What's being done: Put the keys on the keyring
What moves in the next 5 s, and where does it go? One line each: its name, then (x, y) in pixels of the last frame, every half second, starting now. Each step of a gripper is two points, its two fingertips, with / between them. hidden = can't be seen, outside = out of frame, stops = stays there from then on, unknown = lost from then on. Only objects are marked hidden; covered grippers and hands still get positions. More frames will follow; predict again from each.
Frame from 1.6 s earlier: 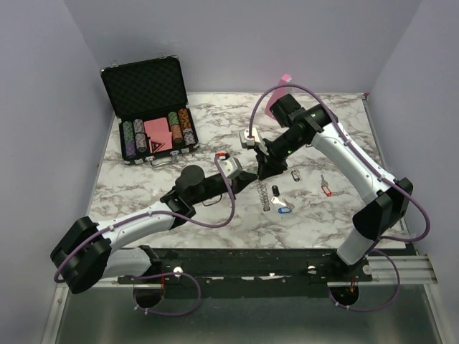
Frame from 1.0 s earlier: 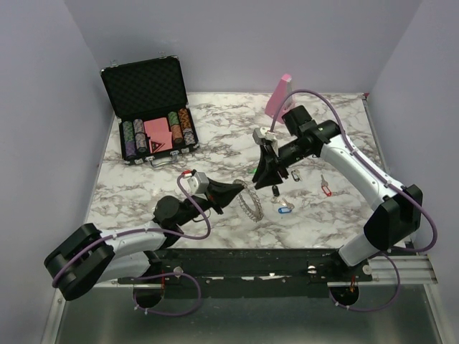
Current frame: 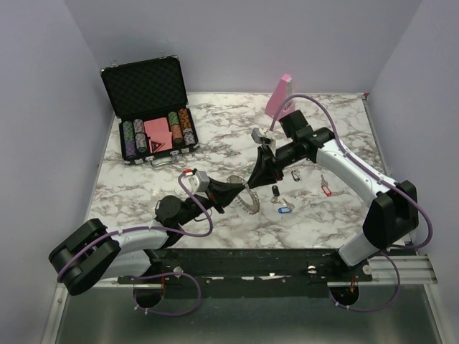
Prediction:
large metal keyring disc with small wire rings: (244, 195) (244, 195) (251, 187) (261, 183) (262, 183) (261, 183) (259, 185) (257, 187) (256, 190) (251, 198) (245, 197)
robot's left gripper: (245, 185)/(245, 185) (245, 183)/(245, 183) (231, 166)/(242, 183) (254, 173)/(258, 182) (255, 168)/(259, 175) (255, 171)/(257, 174) (257, 173)/(257, 173) (258, 174)/(258, 174) (259, 177)/(259, 177) (252, 182)/(252, 182) (246, 182)/(246, 182)
robot's right gripper: (249, 186)/(248, 184) (247, 185)/(247, 185) (255, 170)/(255, 170) (261, 171)/(261, 171) (261, 171)/(261, 171) (259, 171)/(259, 171) (259, 173)/(259, 173) (260, 174)/(260, 174) (261, 177)/(261, 177) (257, 184)/(256, 180) (255, 185)/(253, 180)

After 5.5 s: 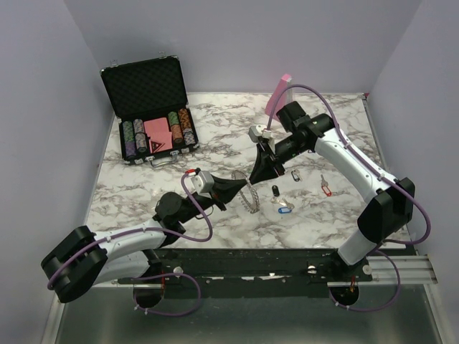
large metal keyring disc with small wire rings: (245, 192) (250, 194) (258, 188) (250, 186) (250, 186) (255, 188) (257, 188) (257, 190) (249, 197) (247, 205) (247, 218)
robot's left gripper: (247, 180)/(247, 180) (247, 180)/(247, 180) (237, 175)/(246, 190) (248, 171)/(255, 184) (253, 172)/(255, 177) (254, 171)/(256, 175) (254, 172)/(256, 175) (256, 174)/(256, 174) (245, 184)/(245, 184) (246, 195)/(246, 195) (245, 205)/(245, 205)
robot's right gripper: (250, 182)/(250, 181) (250, 181)/(250, 181) (258, 174)/(258, 174) (258, 173)/(258, 173) (259, 174)/(259, 174) (258, 175)/(258, 175) (257, 175)/(257, 175) (257, 178)/(256, 175) (260, 194)/(255, 183) (253, 195)/(248, 187) (263, 204)/(257, 193)

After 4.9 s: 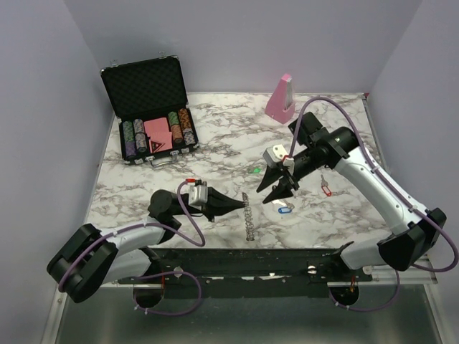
large metal keyring disc with small wire rings: (248, 217) (243, 222) (237, 206) (243, 212) (242, 220) (237, 228) (240, 229) (237, 226) (238, 226) (236, 218) (235, 214)
robot's left gripper: (245, 204)/(245, 204) (244, 208)/(244, 208) (240, 195)/(240, 195) (241, 193)/(241, 193) (242, 209)/(242, 209) (240, 215)/(240, 215) (240, 215)/(240, 215) (241, 214)/(241, 214) (241, 214)/(241, 214) (238, 209)/(238, 209) (235, 200)/(235, 200)
robot's right gripper: (263, 202)/(257, 192) (263, 207)/(256, 197) (260, 207)/(253, 197) (252, 197)/(245, 187) (253, 205)/(246, 195) (256, 216)/(245, 202) (254, 218)/(241, 203) (246, 213)/(235, 199) (246, 214)/(235, 198) (250, 211)/(239, 193) (247, 205)/(238, 188)

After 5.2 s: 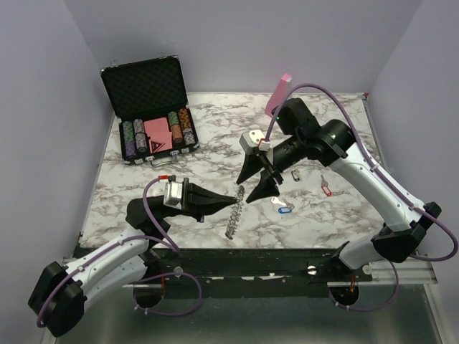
large metal keyring disc with small wire rings: (235, 213) (235, 209) (234, 207) (233, 206) (233, 206) (237, 209) (237, 206) stops
robot's left gripper: (236, 199)/(236, 199) (234, 194)/(234, 194) (234, 192)/(234, 192) (234, 191)/(234, 191) (230, 188)/(232, 197) (227, 185)/(231, 198) (230, 186)/(235, 199) (235, 185)/(238, 192) (237, 191)/(239, 196) (240, 193)/(240, 193) (239, 194)/(239, 194)
robot's right gripper: (246, 201)/(237, 184) (243, 201)/(237, 189) (238, 197)/(235, 191) (236, 193)/(236, 193) (236, 193)/(236, 193) (238, 194)/(238, 194) stops

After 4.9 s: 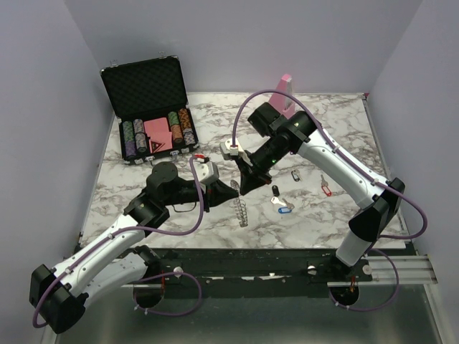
large metal keyring disc with small wire rings: (240, 204) (237, 211) (233, 221) (234, 219) (230, 221) (232, 223) (235, 220) (233, 221) (231, 221) (230, 223) (227, 223)
robot's left gripper: (239, 194)/(239, 194) (235, 200)/(235, 200) (232, 208)/(232, 208) (232, 208)/(232, 208) (232, 210)/(232, 210) (233, 206)/(233, 206) (234, 206)/(234, 206) (235, 206)/(235, 206) (235, 205)/(235, 205) (235, 206)/(235, 206) (231, 207)/(231, 207)
robot's right gripper: (241, 193)/(241, 193) (243, 200)/(238, 189) (250, 210)/(240, 196) (253, 212)/(242, 197) (252, 210)/(241, 195) (252, 209)/(241, 194) (252, 212)/(240, 196) (244, 209)/(233, 195) (241, 207)/(231, 194) (239, 207)/(230, 194) (242, 210)/(231, 195)

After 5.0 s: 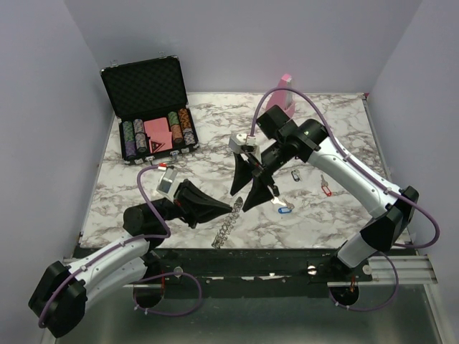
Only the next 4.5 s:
large metal keyring disc with small wire rings: (227, 223) (232, 221) (231, 220) (230, 219) (229, 218) (222, 215) (218, 193) (218, 195) (215, 192) (214, 193)
robot's left gripper: (231, 207)/(231, 207) (233, 205)/(233, 205) (233, 204)/(233, 204) (233, 203)/(233, 203) (234, 203)/(234, 203) (223, 196)/(223, 196) (215, 182)/(215, 182) (216, 177)/(216, 177) (215, 174)/(215, 174) (218, 190)/(218, 190)
robot's right gripper: (242, 209)/(231, 195) (240, 208)/(229, 193) (240, 208)/(228, 193) (237, 206)/(226, 191) (237, 206)/(225, 190) (233, 193)/(229, 169) (226, 160)/(229, 154) (219, 165)/(221, 162) (215, 172)/(217, 169) (223, 175)/(231, 153)

